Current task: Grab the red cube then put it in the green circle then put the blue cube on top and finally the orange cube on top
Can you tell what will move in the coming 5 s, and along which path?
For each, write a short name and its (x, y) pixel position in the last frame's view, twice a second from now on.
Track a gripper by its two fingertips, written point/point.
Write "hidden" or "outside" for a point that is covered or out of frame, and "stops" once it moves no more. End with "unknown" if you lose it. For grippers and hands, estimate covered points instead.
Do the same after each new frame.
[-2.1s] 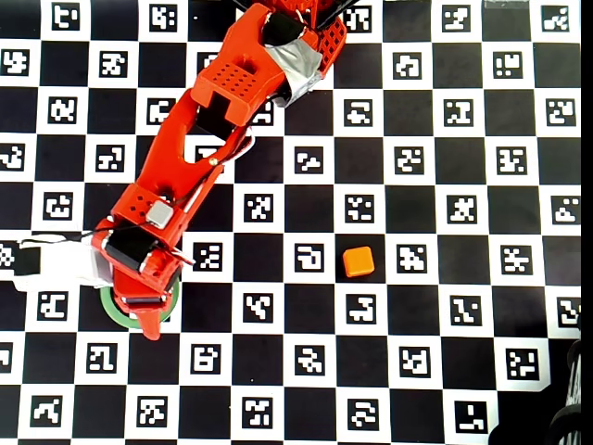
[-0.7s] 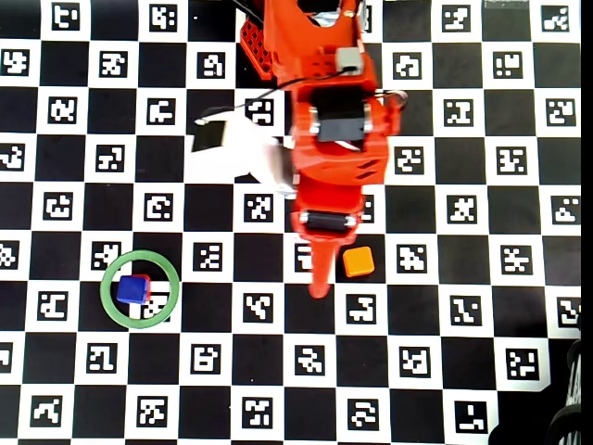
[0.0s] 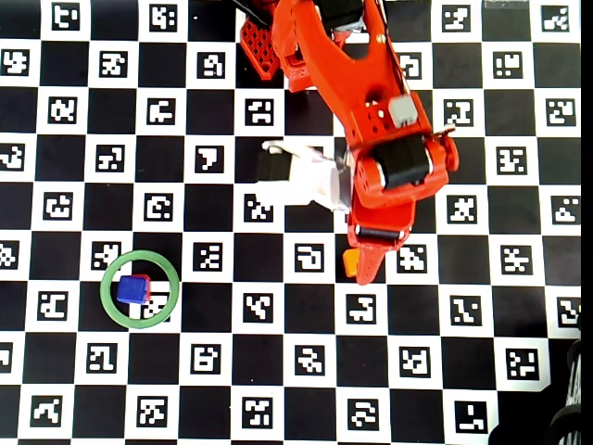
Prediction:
red robot gripper: (362, 283)/(372, 222) (369, 296)/(369, 237) (368, 301)/(364, 242) (368, 304)/(361, 245) (370, 306)/(360, 246) (372, 308)/(359, 248) (367, 288)/(359, 248) (364, 275)/(359, 248) (357, 276)/(352, 251) (323, 281)/(318, 255) (250, 289)/(248, 263)

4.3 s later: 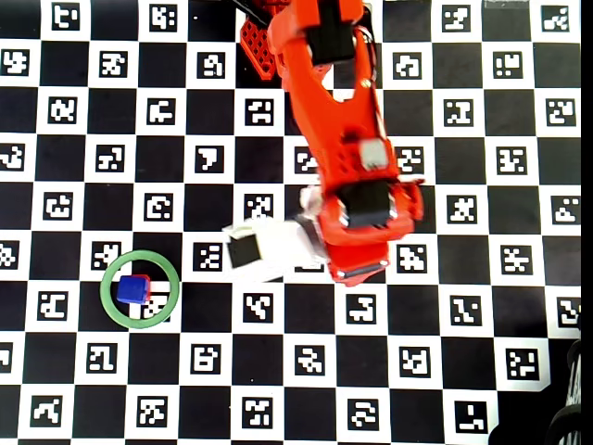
red robot gripper: (352, 278)/(347, 252) (279, 286)/(276, 260) (206, 294)/(205, 267) (132, 302)/(134, 274) (130, 304)/(131, 276) (128, 302)/(130, 274) (128, 303)/(129, 274) (127, 304)/(129, 274) (126, 305)/(128, 274) (125, 320)/(128, 274) (126, 338)/(128, 274)

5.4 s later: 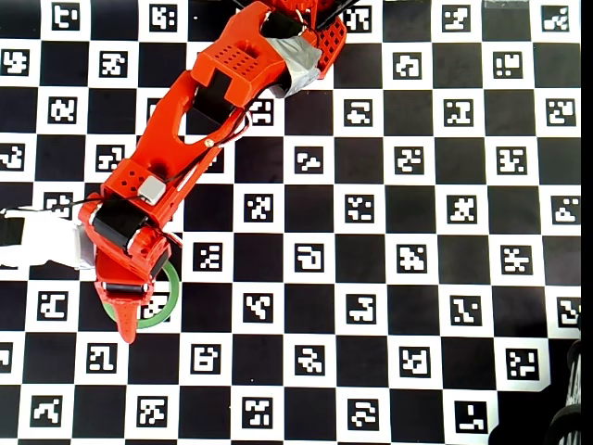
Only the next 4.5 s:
red robot gripper: (129, 342)/(129, 273) (120, 337)/(129, 261) (164, 285)/(178, 205) (213, 250)/(219, 198) (263, 216)/(260, 191) (300, 185)/(291, 183) (296, 177)/(287, 175) (291, 166)/(284, 165) (289, 161)/(283, 160) (289, 161)/(283, 160)

